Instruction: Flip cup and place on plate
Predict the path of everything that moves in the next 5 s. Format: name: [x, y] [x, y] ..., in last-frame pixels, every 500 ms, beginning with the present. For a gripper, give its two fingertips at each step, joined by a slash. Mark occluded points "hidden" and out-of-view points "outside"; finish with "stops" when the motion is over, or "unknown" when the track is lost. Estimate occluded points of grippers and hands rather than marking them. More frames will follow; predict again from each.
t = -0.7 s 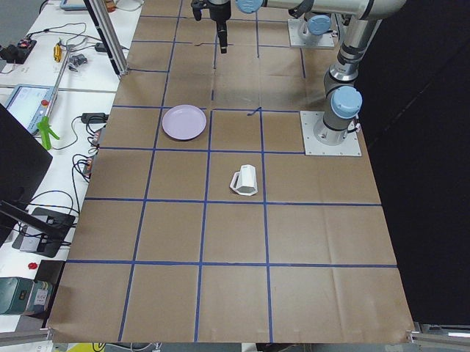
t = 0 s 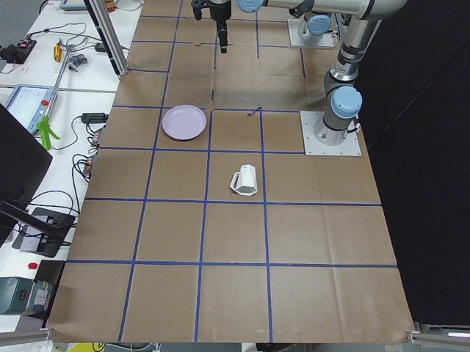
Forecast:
white faceted cup: [245, 180] [245, 180] [245, 180] [245, 180] [245, 180] [245, 180] [245, 180] [245, 180] [245, 180] [245, 178] [245, 159]
black robot gripper: [224, 53]/[224, 48] [228, 87]/[228, 82] [233, 122]/[233, 116] [242, 158]/[241, 153] [251, 194]/[251, 190] [256, 178]/[255, 186] [255, 175]/[254, 187] [252, 177]/[252, 186] [248, 178]/[248, 183] [246, 176]/[246, 179] [246, 158]/[246, 161]

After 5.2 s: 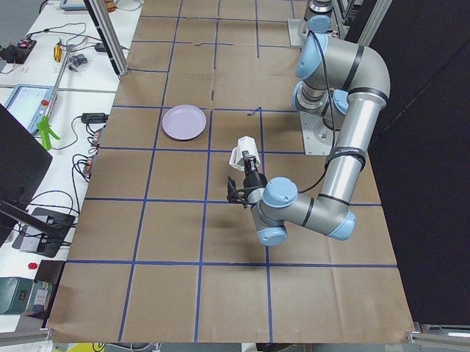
white faceted cup: [245, 153] [229, 127] [212, 100] [198, 83] [192, 97] [187, 110] [184, 117] stops
black robot gripper: [246, 153]/[246, 155] [228, 122]/[228, 123] [211, 92]/[211, 91] [196, 73]/[196, 71] [191, 87]/[191, 84] [185, 100]/[185, 98] [182, 106]/[182, 102] [181, 103]/[181, 97] [195, 80]/[195, 75] [208, 64]/[208, 59] [220, 52]/[220, 48]

